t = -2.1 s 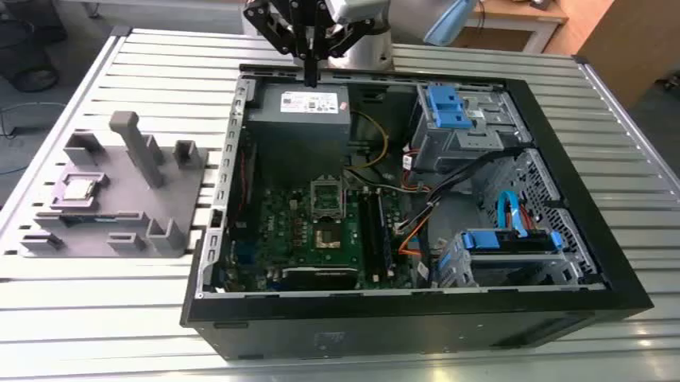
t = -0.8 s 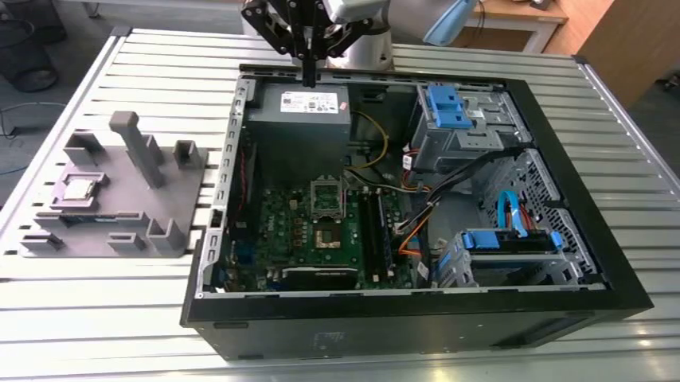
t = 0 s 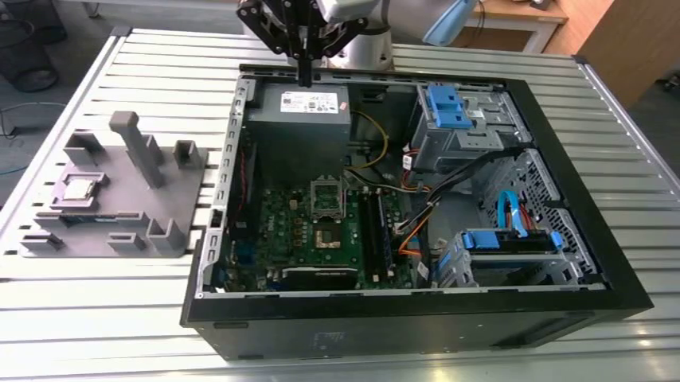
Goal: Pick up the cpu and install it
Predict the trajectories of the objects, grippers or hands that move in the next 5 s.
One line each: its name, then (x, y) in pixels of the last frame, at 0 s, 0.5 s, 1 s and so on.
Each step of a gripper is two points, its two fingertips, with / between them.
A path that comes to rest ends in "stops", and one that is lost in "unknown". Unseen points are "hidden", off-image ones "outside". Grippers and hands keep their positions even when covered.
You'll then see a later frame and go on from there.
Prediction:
gripper: (307, 94)/(306, 94) (305, 94)/(304, 94) (304, 94)/(304, 94) (303, 94)/(302, 94) (302, 94)/(302, 94) (301, 94)/(301, 94) (299, 94)/(298, 94) (298, 94)/(298, 94) (297, 94)/(297, 94) (294, 94)/(294, 94) (290, 94)/(290, 94)

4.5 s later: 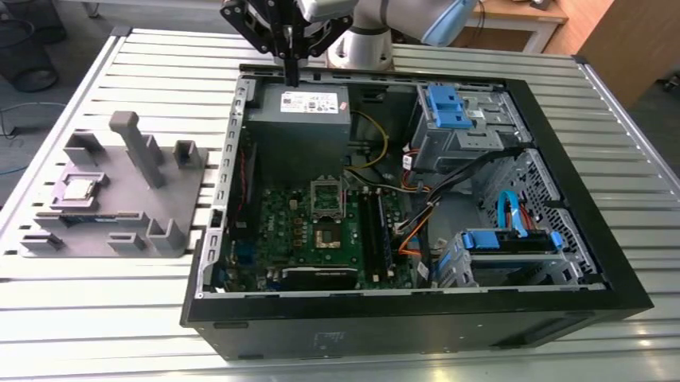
gripper: (294, 94)/(294, 94) (290, 94)/(290, 94) (286, 94)/(286, 94) (281, 94)/(281, 94) (277, 94)/(277, 94) (276, 94)/(275, 94) (275, 94)/(275, 94) (273, 94)/(273, 94) stops

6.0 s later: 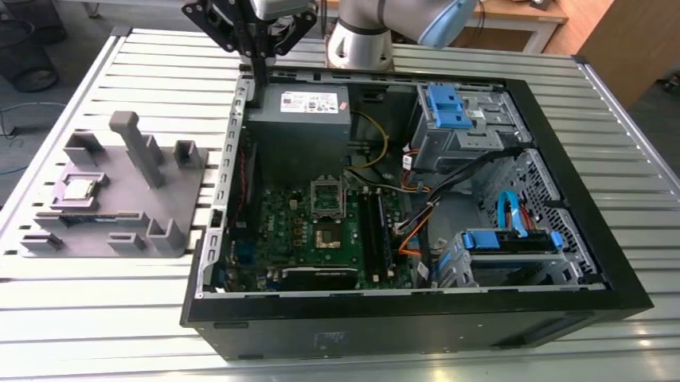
gripper: (264, 95)/(264, 95) (256, 95)/(256, 95) (247, 95)/(247, 95) (242, 95)/(241, 95) (239, 95)/(238, 95) (239, 95)/(238, 95) (237, 95)/(237, 95) (232, 96)/(232, 96) (225, 96)/(225, 96) (220, 96)/(219, 96) (215, 96)/(214, 96)

